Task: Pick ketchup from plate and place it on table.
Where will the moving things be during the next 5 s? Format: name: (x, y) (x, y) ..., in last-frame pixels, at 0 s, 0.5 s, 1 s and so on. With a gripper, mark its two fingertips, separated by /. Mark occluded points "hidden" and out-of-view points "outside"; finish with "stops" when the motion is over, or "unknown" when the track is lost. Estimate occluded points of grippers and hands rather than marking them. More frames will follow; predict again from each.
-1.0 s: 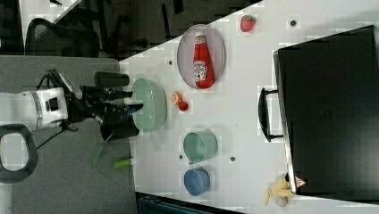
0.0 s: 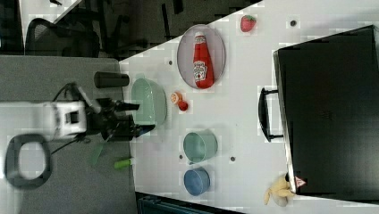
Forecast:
red ketchup bottle: (203, 63) (203, 63) (203, 63) (203, 63) (203, 63) (202, 63) (201, 63) (200, 63) (173, 60) (150, 61) (174, 84)
black robot gripper: (139, 107)/(155, 127) (160, 98)/(172, 109) (180, 88)/(188, 92) (192, 71)/(199, 73) (198, 60)/(206, 63) (202, 61)/(209, 62) (205, 61)/(211, 62) (204, 61)/(210, 63) (178, 60)/(184, 61) (157, 63)/(163, 63) (180, 85)/(187, 86)

